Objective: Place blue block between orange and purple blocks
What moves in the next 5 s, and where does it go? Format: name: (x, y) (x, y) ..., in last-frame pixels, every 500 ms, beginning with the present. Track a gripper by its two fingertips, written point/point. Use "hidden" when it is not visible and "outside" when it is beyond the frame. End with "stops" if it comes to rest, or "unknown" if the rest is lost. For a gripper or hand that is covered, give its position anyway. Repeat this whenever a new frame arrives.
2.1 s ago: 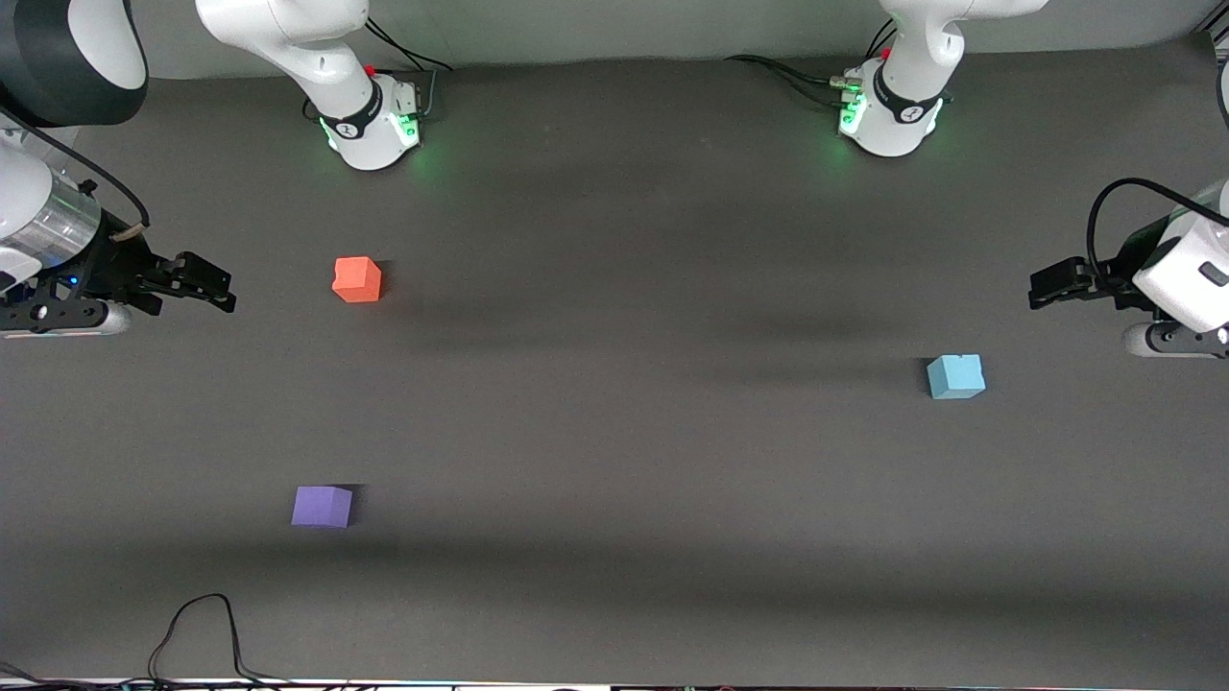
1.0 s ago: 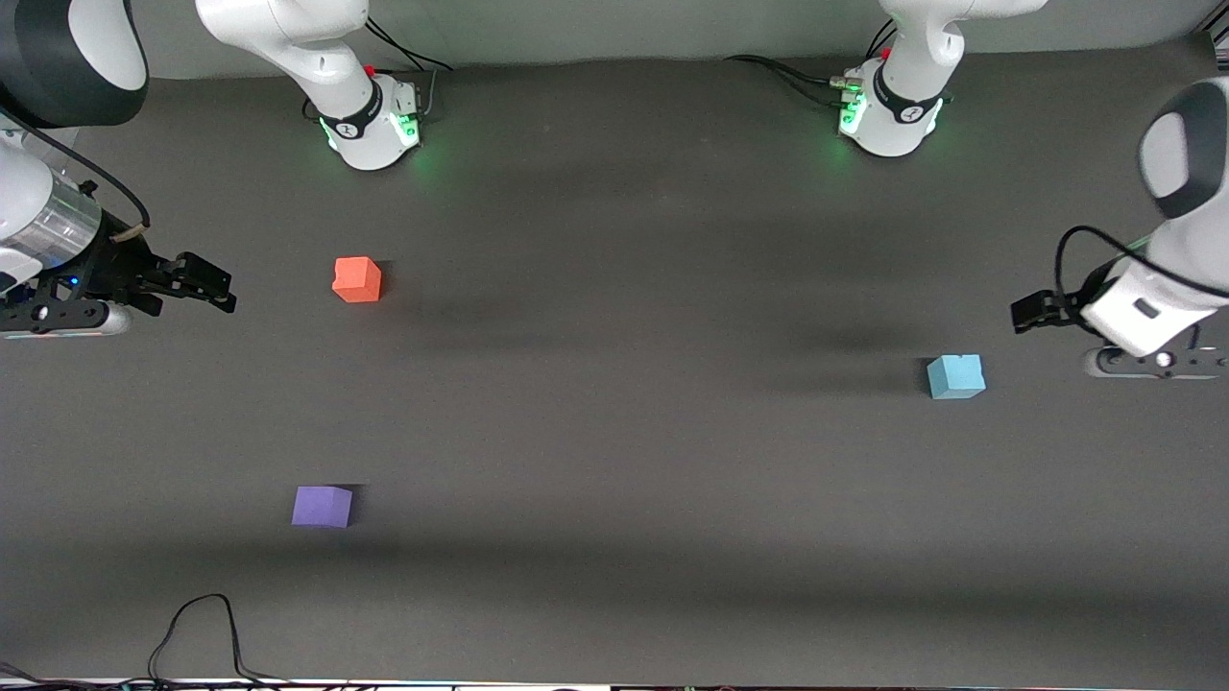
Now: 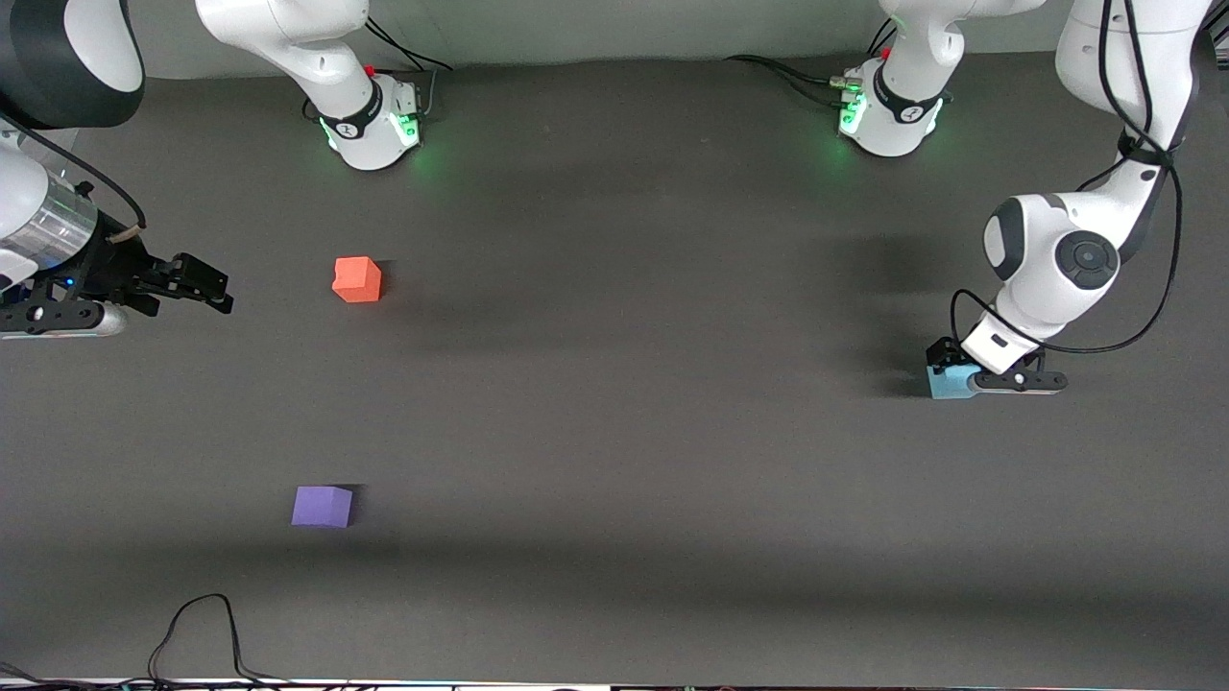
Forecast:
light blue block: (956, 376) (956, 378) (956, 381) (950, 376) (839, 359) (649, 340) (618, 340) hidden (618, 340) (618, 340) hidden
robot's left gripper: (938, 370)/(991, 370) (936, 378)/(985, 377) (944, 386)/(977, 385) (963, 385)/(997, 383) (812, 362)/(847, 359) (630, 345)/(662, 343) (603, 344)/(632, 342) (601, 362)/(653, 356) (747, 361)/(814, 354) (976, 351)/(1049, 350) (1024, 303)/(1101, 303)
robot's right gripper: (160, 309)/(227, 307) (160, 310)/(228, 306) (160, 310)/(228, 306) (159, 311)/(227, 307) (159, 311)/(226, 307) (159, 311)/(227, 307) (160, 312)/(227, 307) (163, 313)/(230, 306) (252, 323)/(309, 311) (453, 330)/(513, 320) (568, 333)/(624, 328)

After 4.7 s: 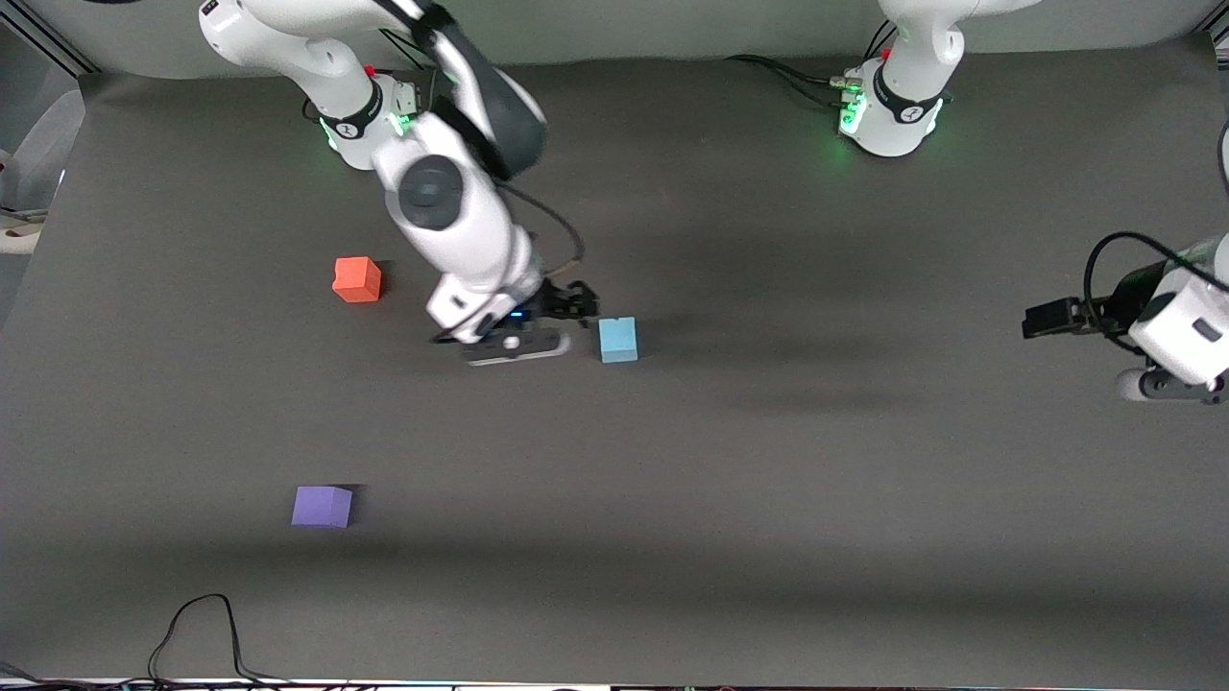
light blue block: (618, 340) hidden hidden hidden hidden hidden hidden hidden hidden (542, 358) (418, 367)
robot's left gripper: (1026, 333)/(1101, 332) (1022, 288)/(1099, 288) stops
robot's right gripper: (519, 330)/(577, 322) (593, 336)/(645, 331) (592, 349)/(641, 345) (588, 352)/(636, 348) (600, 354)/(623, 352) (602, 350)/(611, 349) (583, 350)/(619, 348) (567, 351)/(617, 348) (573, 354)/(607, 351) (551, 363)/(582, 359) (382, 375)/(415, 373)

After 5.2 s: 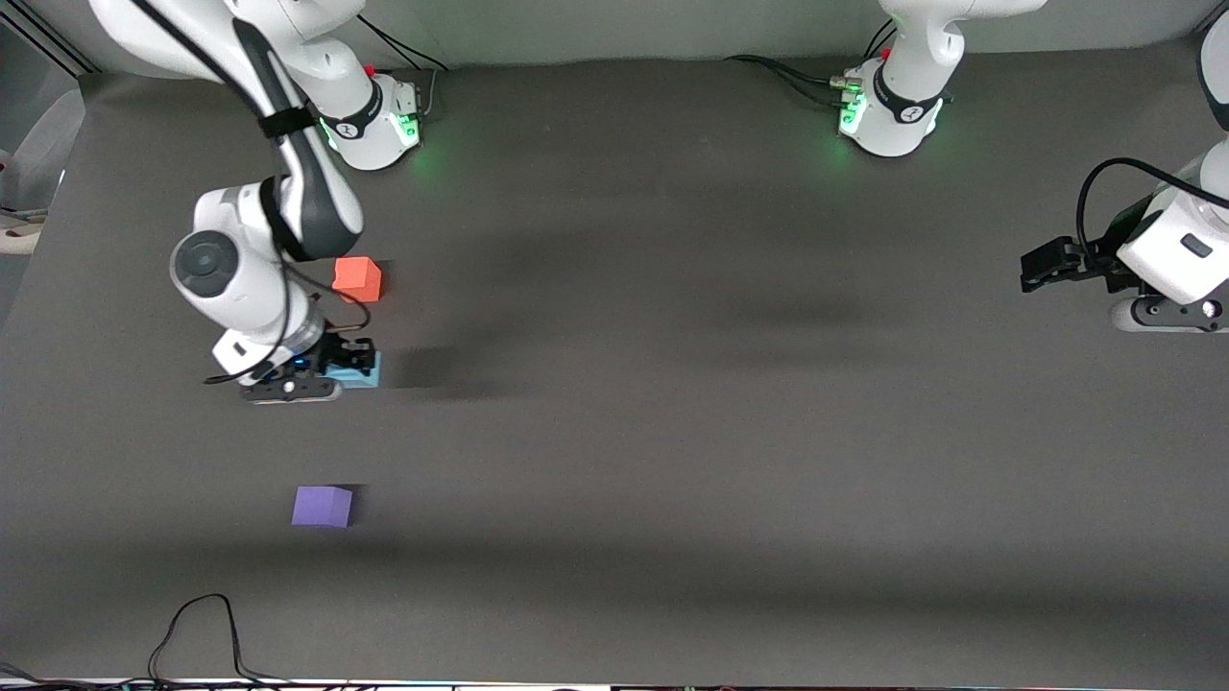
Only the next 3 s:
robot's right gripper: (331, 372)/(363, 370) (332, 382)/(360, 379) (323, 384)/(367, 381) (292, 380)/(343, 375) (213, 338)/(270, 325) (130, 309)/(197, 293) (129, 307)/(199, 293)

